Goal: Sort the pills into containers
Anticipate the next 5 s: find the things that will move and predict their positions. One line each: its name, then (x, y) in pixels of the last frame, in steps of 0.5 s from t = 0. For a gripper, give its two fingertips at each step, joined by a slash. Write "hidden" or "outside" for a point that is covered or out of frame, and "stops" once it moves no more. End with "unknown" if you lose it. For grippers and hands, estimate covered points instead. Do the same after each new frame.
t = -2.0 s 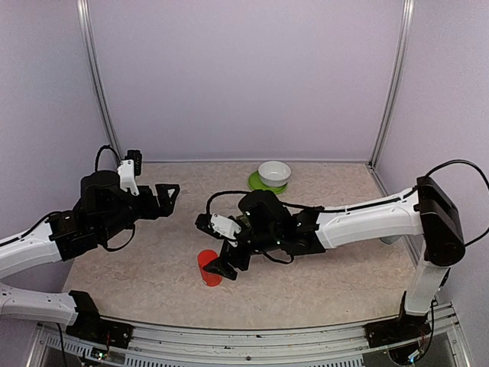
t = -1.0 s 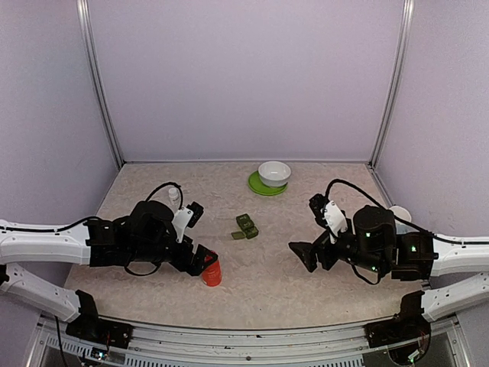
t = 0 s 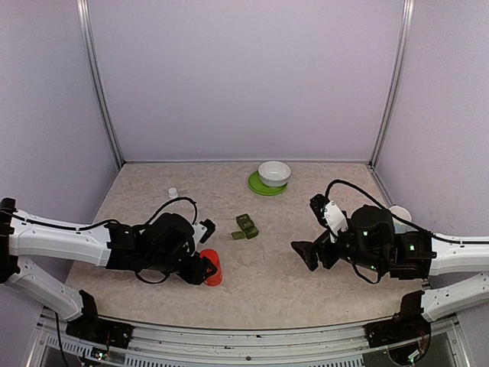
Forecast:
red pill bottle: (211, 270) (218, 268) (226, 263) (228, 257) (239, 235) (256, 214) (266, 207) (269, 209) (265, 220) (266, 225) (266, 227)
red bottle cap: (209, 257) (216, 254) (223, 248) (224, 242) (228, 219) (240, 197) (247, 191) (248, 193) (242, 207) (243, 211) (242, 214)
robot's left gripper: (201, 261)/(215, 271) (202, 257)/(220, 269) (218, 251)/(231, 261) (220, 244)/(233, 254) (226, 221)/(239, 231) (242, 199)/(252, 208) (251, 194)/(261, 202) (252, 192)/(262, 200) (230, 171)/(243, 200) (245, 199)/(241, 239) (243, 202)/(241, 226)
robot's right gripper: (293, 244)/(319, 221) (293, 249)/(319, 227) (289, 242)/(315, 220) (275, 261)/(295, 234) (258, 272)/(269, 237) (250, 243)/(263, 203) (249, 227)/(262, 193) (252, 215)/(262, 194) (250, 232)/(255, 210) (260, 236)/(255, 218) (258, 240)/(252, 224)

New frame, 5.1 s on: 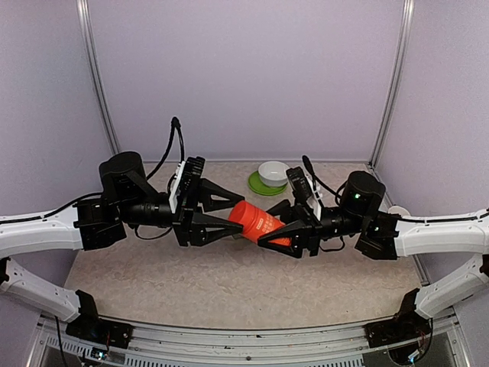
red pill bottle: (266, 228) (270, 210) (268, 206) (262, 212) (257, 218) (253, 222) (253, 222) (269, 202) (283, 185) (270, 206) (269, 208)
red bottle cap: (242, 215) (248, 195) (247, 191) (242, 196) (237, 201) (234, 205) (235, 205) (253, 184) (269, 166) (251, 190) (250, 191)
robot's left gripper: (243, 201)/(242, 225) (243, 188)/(251, 195) (228, 169)/(245, 180) (252, 179)/(260, 200) (252, 176)/(260, 197) (249, 172)/(259, 193) (253, 180)/(262, 198) (252, 179)/(261, 196) (253, 184)/(260, 202) (243, 169)/(252, 186) (261, 178)/(268, 196)
robot's right gripper: (258, 239)/(253, 223) (255, 218)/(261, 200) (253, 218)/(261, 200) (238, 229)/(243, 213) (245, 221)/(251, 207) (239, 227)/(243, 213) (239, 228)/(243, 214) (256, 212)/(261, 199) (273, 190)/(281, 179) (262, 211)/(265, 196) (248, 223)/(250, 208)

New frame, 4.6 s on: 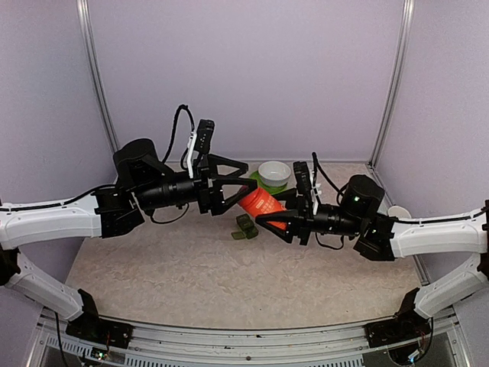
red pill bottle: (267, 209) (270, 208) (272, 206) (272, 206) (272, 207) (272, 208) (272, 203) (279, 199) (289, 199) (292, 204) (290, 208)
red bottle cap: (248, 194) (250, 190) (252, 186) (252, 188) (252, 190) (251, 192) (242, 177) (216, 175) (195, 209) (196, 232) (200, 239)
robot's left gripper: (247, 168)/(256, 185) (262, 178)/(268, 196) (260, 181)/(267, 197) (258, 183)/(265, 196) (257, 188)/(264, 196) (251, 190)/(262, 194) (236, 165)/(249, 162) (210, 172)/(225, 169) (185, 216)/(201, 215) (190, 234)/(206, 234) (197, 241)/(211, 241)
robot's right gripper: (256, 218)/(259, 203) (248, 221)/(251, 206) (260, 211)/(264, 197) (262, 213)/(265, 198) (263, 216)/(267, 200) (260, 216)/(266, 198) (261, 209)/(271, 192) (266, 208)/(277, 192) (279, 208)/(290, 192) (280, 212)/(291, 197) (278, 219)/(289, 204)

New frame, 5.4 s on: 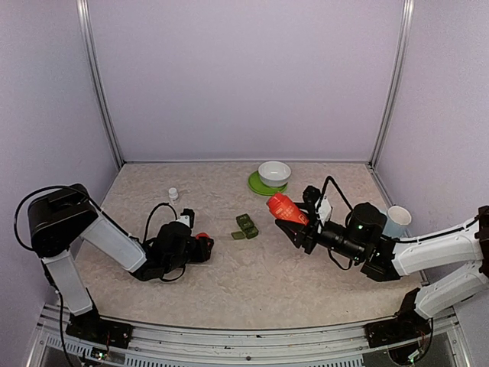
red pill bottle: (289, 213) (286, 217) (277, 222) (269, 229) (266, 231) (266, 232) (266, 233) (265, 233) stops
robot's left gripper: (196, 241)/(212, 241) (191, 233)/(216, 232) (204, 207)/(230, 207) (225, 206)/(248, 211) (234, 208)/(254, 216) (233, 211)/(253, 219) (233, 212)/(253, 221) stops
robot's right gripper: (278, 219)/(289, 206) (275, 224)/(286, 211) (268, 229)/(278, 218) (261, 234)/(270, 225) (259, 239)/(268, 231) (257, 239)/(266, 232) (259, 240)/(268, 233) (257, 238)/(267, 231) stops

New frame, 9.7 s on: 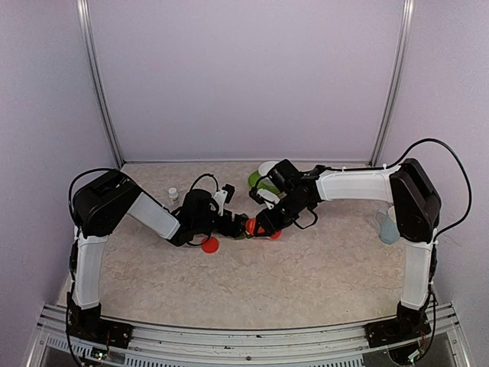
red pill bottle: (262, 228) (261, 229) (262, 230) (263, 231) (266, 231) (270, 230) (281, 214) (291, 193) (291, 182) (292, 181) (294, 186)
robot's left gripper: (231, 215)/(250, 222) (231, 215)/(250, 222) (231, 215)/(250, 222) (231, 214)/(250, 222) (230, 214)/(249, 222) (228, 214)/(249, 221) (223, 195)/(245, 199) (204, 200)/(231, 201) (198, 224)/(228, 227) (198, 228)/(228, 231) (189, 237)/(218, 241)
robot's right gripper: (257, 233)/(268, 228) (256, 235)/(266, 229) (257, 236)/(268, 230) (258, 235)/(269, 229) (261, 240)/(271, 233) (261, 234)/(270, 226) (269, 222)/(277, 211) (283, 199)/(292, 184) (279, 182)/(290, 168) (286, 188)/(296, 174) (284, 193)/(294, 179)

